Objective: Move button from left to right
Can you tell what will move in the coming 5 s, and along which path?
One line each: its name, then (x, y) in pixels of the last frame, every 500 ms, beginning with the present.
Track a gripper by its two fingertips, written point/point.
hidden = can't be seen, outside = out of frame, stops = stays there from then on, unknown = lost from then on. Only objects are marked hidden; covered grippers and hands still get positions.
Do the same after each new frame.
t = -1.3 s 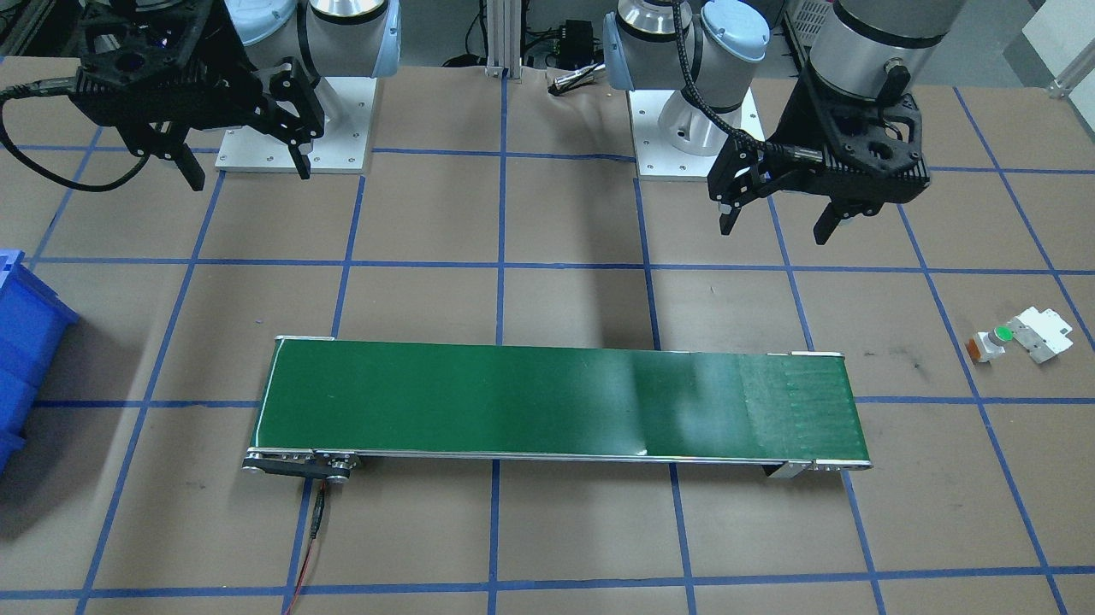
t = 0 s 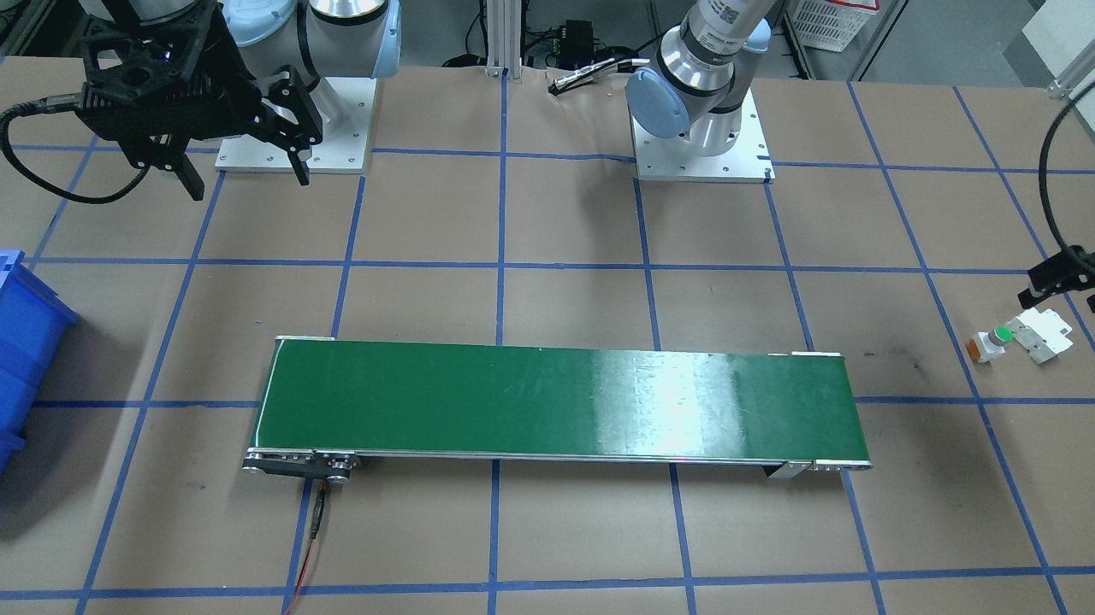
green-capped push button: (987, 345) (987, 345) (987, 345) (987, 345) (991, 343) (994, 342) (954, 355) (908, 370) (865, 384) (843, 393) (819, 394)
left gripper: (198, 198)/(306, 183) (201, 201)/(308, 186) (204, 204)/(310, 190) (207, 207)/(311, 193) (203, 211)/(308, 198) (199, 215)/(305, 203) (198, 220)/(305, 207) (198, 225)/(306, 212) stops
right gripper: (1025, 306)/(1093, 307) (1006, 317)/(1062, 320) (988, 329)/(1032, 332) (970, 340)/(1003, 343) (975, 338)/(1007, 343) (980, 337)/(1011, 342) (941, 348)/(971, 354) (894, 362)/(925, 368) (852, 375)/(882, 380) (831, 382)/(859, 387) (809, 376)/(851, 383)

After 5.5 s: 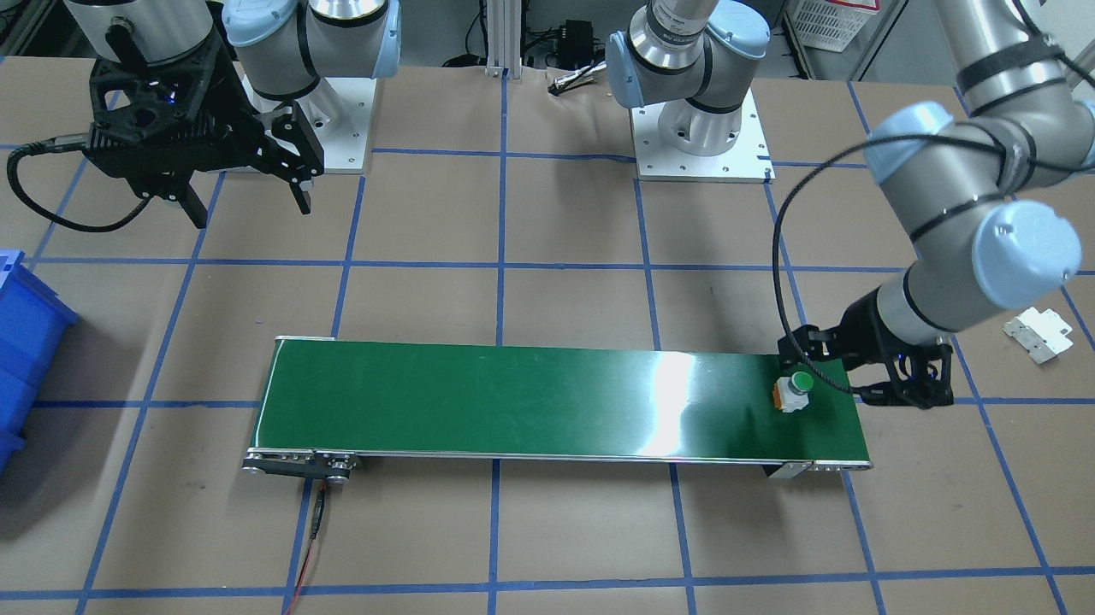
green-capped push button: (792, 391) (718, 391) (651, 390) (591, 387) (531, 384) (469, 382) (419, 382) (376, 385) (334, 387) hidden hidden
left gripper: (204, 227)/(308, 212) (231, 267)/(328, 254) (262, 302)/(351, 292) (295, 334)/(377, 327) (329, 366)/(403, 362) (355, 377)/(423, 375) (351, 379)/(411, 377) (333, 384)/(381, 381) (314, 389)/(350, 385) outside outside
right gripper: (785, 364)/(849, 374) (812, 302)/(888, 306) (825, 269)/(907, 269) (825, 260)/(908, 261) (825, 251)/(908, 253) (826, 244)/(909, 245) stops

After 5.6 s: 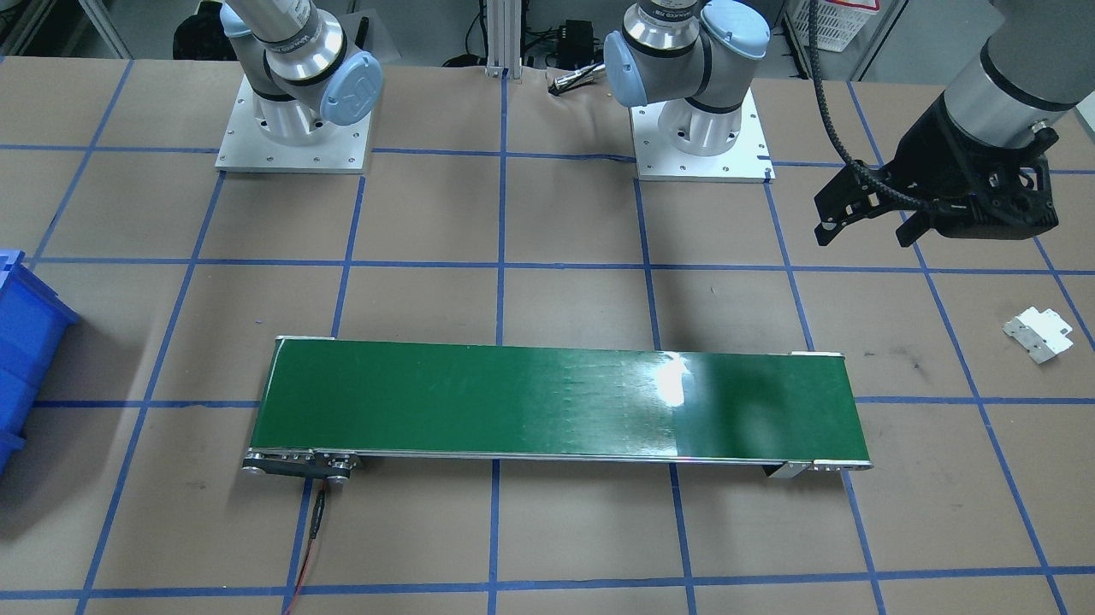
left gripper: outside outside outside outside outside outside outside outside (29, 290)/(132, 289) (150, 254)/(252, 251) (224, 233)/(325, 229)
right gripper: (821, 243)/(905, 244) (821, 243)/(905, 244) (821, 243)/(905, 244) (821, 243)/(905, 245) (821, 244)/(905, 246) (821, 246)/(905, 247) (821, 245)/(905, 247) (820, 244)/(904, 246) (820, 243)/(903, 244) (797, 231)/(883, 235) (782, 224)/(869, 229)

